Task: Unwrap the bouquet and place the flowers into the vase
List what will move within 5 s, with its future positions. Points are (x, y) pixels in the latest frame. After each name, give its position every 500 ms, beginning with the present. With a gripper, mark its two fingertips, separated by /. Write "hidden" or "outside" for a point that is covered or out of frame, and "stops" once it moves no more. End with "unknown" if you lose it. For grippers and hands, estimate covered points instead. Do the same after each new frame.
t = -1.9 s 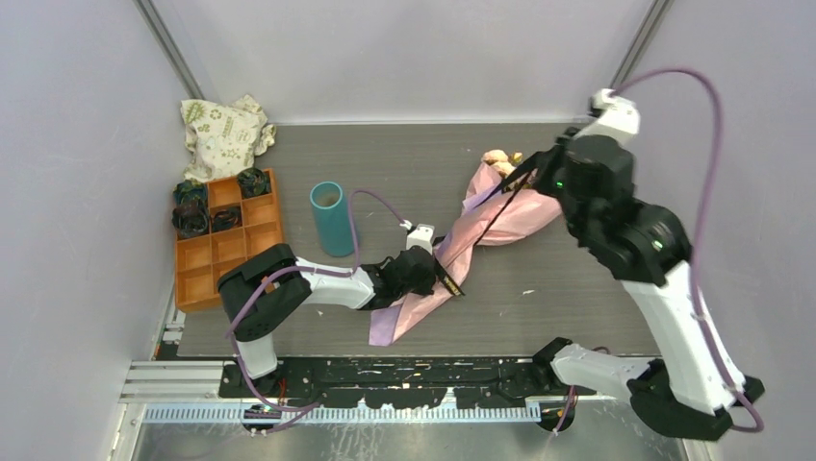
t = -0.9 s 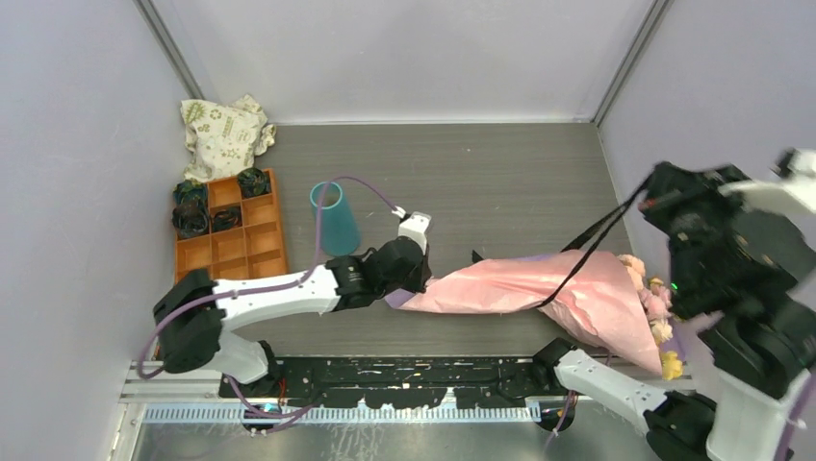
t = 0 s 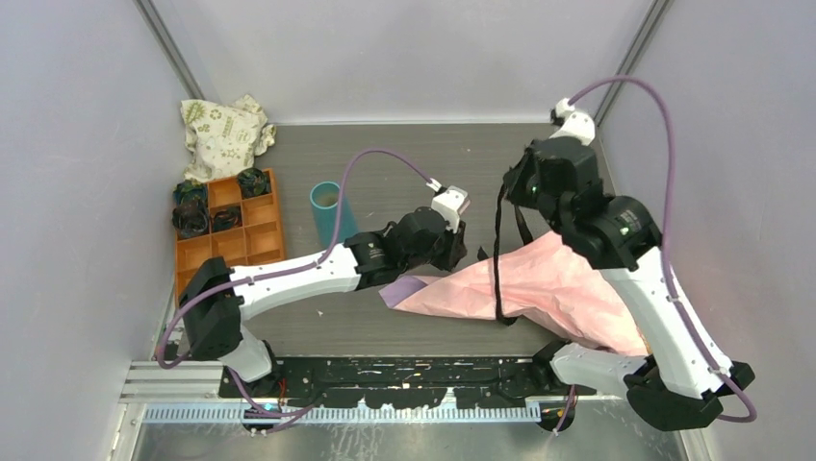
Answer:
pink and purple wrapping paper: (535, 290) (535, 242) (515, 217) (492, 237) (478, 255) (478, 257) (481, 259) (487, 260) (463, 240) (445, 242) (439, 252)
black ribbon: (505, 255) (522, 172) (510, 148) (461, 193) (425, 230) (418, 235) (411, 249) (408, 269) (436, 284) (449, 293) (439, 303)
peach rose stem: hidden (542, 242) (527, 224) (501, 230) (490, 234) (497, 229) (496, 231) (495, 233) (458, 217) (408, 217) (401, 222)
pink rose stem: hidden (546, 248) (526, 238) (504, 243) (494, 246) (497, 244) (497, 248) (497, 254) hidden (430, 210) (424, 215)
yellow flower stem: hidden hidden (487, 248) (473, 257) (462, 265) (462, 268) (473, 271) (490, 274) (478, 244) (460, 234) (458, 240)
white flower stem: hidden (533, 255) (505, 245) (476, 250) (459, 258) (460, 262) (472, 264) (490, 265) hidden (419, 229) (415, 233)
robot's left gripper: (461, 248)/(466, 251) (498, 267)/(504, 272) (497, 262)/(502, 266) (448, 232)/(458, 237) (446, 211)/(460, 216) (437, 183)/(451, 186) (450, 204)/(460, 207) (438, 236)/(445, 238) (451, 247)/(456, 249) (454, 298)/(459, 300) (422, 277)/(428, 279)
robot's right gripper: (509, 176)/(509, 176) (511, 69)/(512, 69) (521, 51)/(521, 51) (455, 139)/(493, 145) (456, 245)/(490, 254) (455, 291)/(482, 298) (474, 292)/(502, 303) (501, 258)/(526, 276) (493, 224)/(514, 238) (443, 168)/(463, 179) (451, 166)/(478, 178)

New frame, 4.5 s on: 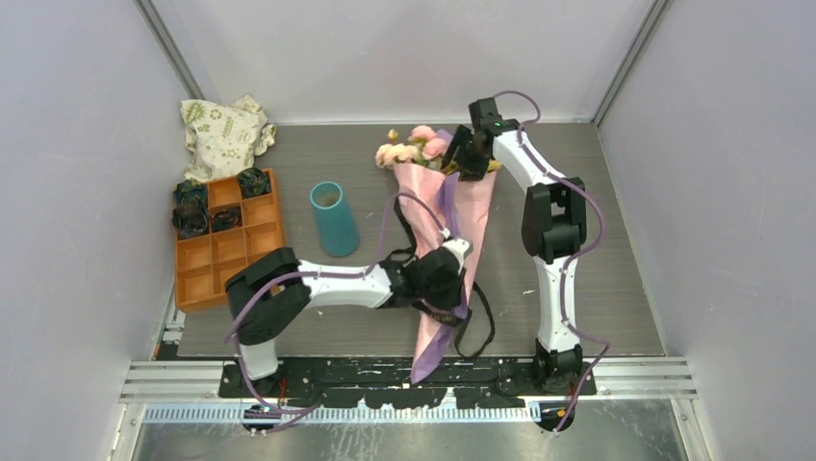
pink and purple wrapping paper: (445, 242) (439, 251) (434, 260) (442, 262) (450, 264) (458, 265) (457, 265) (458, 265) (455, 264) stops
black ribbon: (449, 293) (439, 303) (431, 314) (441, 325) (441, 327) (442, 325) (452, 293) (441, 288) (437, 282) (443, 276) (462, 263)
peach rose stem: (408, 216) (401, 222) stops
robot's left gripper: (454, 297)/(459, 299) (424, 278)/(429, 280) (394, 263)/(402, 266) (424, 317)/(434, 331) (434, 348)/(440, 360) (439, 350)/(440, 351) (425, 342)/(428, 346) (437, 261)/(452, 294) (450, 243)/(461, 277) (465, 276)/(465, 289) (423, 234)/(426, 240)
robot's right gripper: (444, 169)/(464, 179) (451, 166)/(477, 178) (452, 270)/(483, 275) (463, 332)/(491, 337) (466, 365)/(483, 364) (481, 336)/(481, 336) (514, 294)/(515, 294) (491, 292)/(492, 292) (460, 287)/(460, 287) (462, 277)/(462, 277) (495, 269)/(495, 269)

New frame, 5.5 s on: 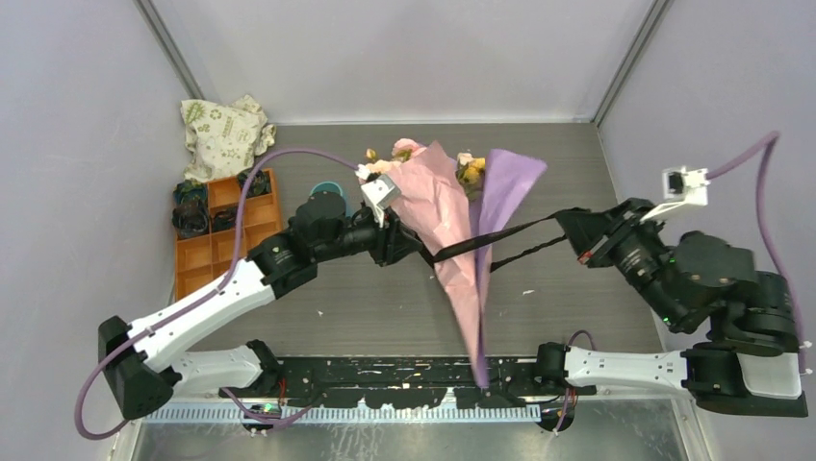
pink and purple wrapping paper: (463, 242) (474, 233) (477, 242) (474, 242) (462, 251) (451, 259) (448, 265) (446, 267) (446, 267) (446, 267) (453, 265)
black ribbon: (491, 241) (490, 239) (487, 244) (486, 246) (467, 223) (464, 203) (541, 200) (568, 227) (555, 279) (551, 295) (560, 285)
peach rose stem: (411, 227) (427, 230) stops
white flower stem: (427, 238) hidden hidden hidden hidden (447, 241) stops
robot's left gripper: (415, 236)/(421, 244) (448, 231)/(459, 254) (479, 227)/(483, 253) (499, 239)/(498, 249) (447, 233)/(447, 234) (387, 209)/(389, 210) (491, 135)/(495, 138) (517, 183)/(536, 194) (427, 159)/(456, 175) (317, 199)/(349, 205) (309, 210)/(341, 215)
robot's right gripper: (553, 211)/(554, 211) (511, 183)/(512, 183) (489, 188)/(490, 188) (477, 186)/(478, 186) (500, 187)/(501, 187) (524, 181)/(526, 181) (588, 176)/(590, 177) (622, 177)/(661, 200) (499, 182)/(555, 189) (455, 213)/(494, 209) (502, 201)/(503, 201)

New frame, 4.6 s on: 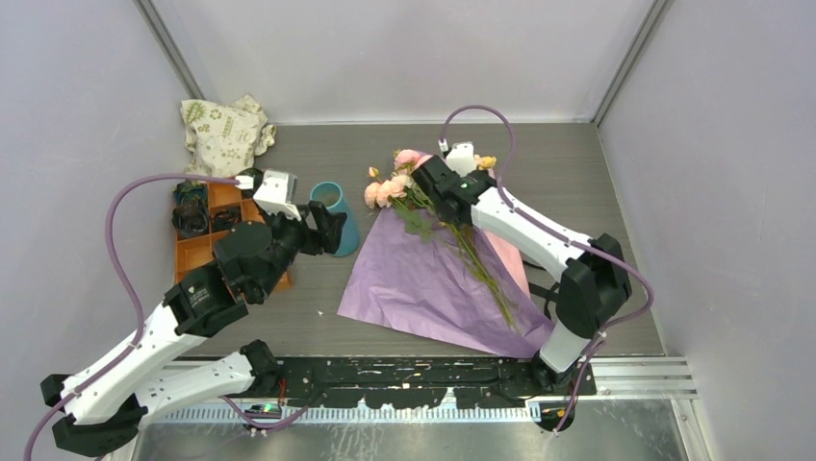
pink and purple wrapping paper: (446, 267) (455, 265) (459, 263) (467, 260) (469, 261) (474, 264) stops
black ribbon: (551, 295) (563, 283) (569, 283) (570, 283) (570, 283) (570, 283) hidden hidden hidden hidden hidden
peach rose stem: (427, 230) (427, 230) (427, 230) (427, 230) (427, 230) (426, 237) (433, 195) (518, 144) (581, 135) (579, 141) (576, 145)
robot's left gripper: (312, 206)/(344, 212) (312, 210)/(344, 216) (324, 216)/(357, 223) (304, 215)/(340, 218) (295, 216)/(331, 217) (293, 216)/(328, 217) (310, 218)/(344, 222) (383, 207)/(415, 211) (442, 210)/(467, 210) (429, 193)/(449, 189) (430, 198)/(442, 195)
robot's right gripper: (463, 210)/(487, 208) (532, 198)/(534, 199) (547, 195)/(576, 210) (446, 164)/(474, 164) (416, 228)/(436, 220) (422, 231)/(424, 230) (419, 193)/(421, 192) (509, 142)/(512, 142) (550, 160)/(552, 161) stops

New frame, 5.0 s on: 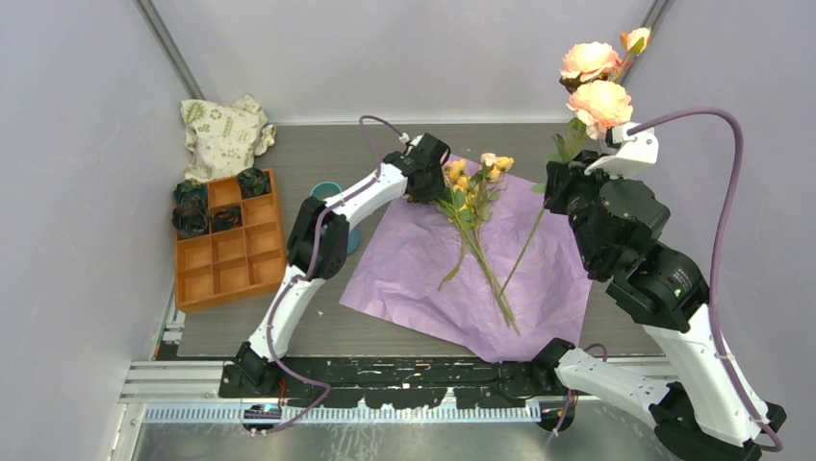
peach rose stem: (576, 145) (581, 150) (585, 155) (584, 159) (558, 157) (539, 155) (533, 155) (533, 156) (532, 157) (524, 153) (492, 131)
pink rose stem: (456, 222) (438, 183) (420, 144) (392, 108) (320, 87) (273, 79) (269, 84) (278, 95) (308, 140) (344, 149) (360, 160)
robot's left gripper: (430, 198)/(442, 195) (441, 190)/(442, 190) (462, 141)/(464, 141) (373, 98)/(374, 99) (270, 59)/(273, 60) (272, 86)/(274, 86) (264, 85)/(267, 85) (283, 93)/(286, 93) (294, 113)/(309, 114) (288, 137)/(311, 134) (282, 170)/(305, 166)
robot's right gripper: (548, 162)/(551, 163) (550, 165)/(553, 165) (556, 169)/(558, 169) (549, 171)/(551, 172) (521, 167)/(523, 167) (508, 165)/(510, 165) (506, 164)/(508, 165) (506, 165)/(508, 166) (505, 166)/(507, 167) (503, 164)/(505, 164) (470, 152)/(472, 152)

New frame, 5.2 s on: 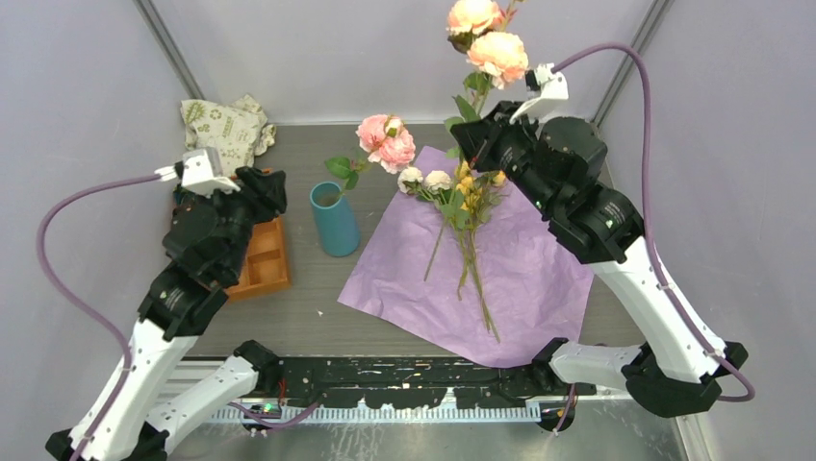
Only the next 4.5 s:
peach rose stem: (473, 117) (400, 89) (307, 78) (228, 125) (197, 168) (204, 136) (214, 128) (236, 136) (237, 122) (261, 126)
robot's left gripper: (258, 176)/(280, 170) (232, 193)/(253, 187) (223, 202)/(244, 196) (194, 213)/(216, 207) (194, 213)/(216, 207) (192, 213)/(214, 207) (190, 215)/(213, 209) (189, 217)/(212, 210) (196, 214)/(219, 207) (199, 214)/(223, 207)
robot's right gripper: (455, 127)/(457, 127) (392, 56)/(394, 55) (282, 85)/(283, 83) (232, 135)/(233, 132) (214, 163)/(215, 161) (231, 134)/(233, 132) (242, 134)/(244, 132) (258, 154)/(260, 152) (277, 151)/(299, 136) (278, 168)/(309, 147)

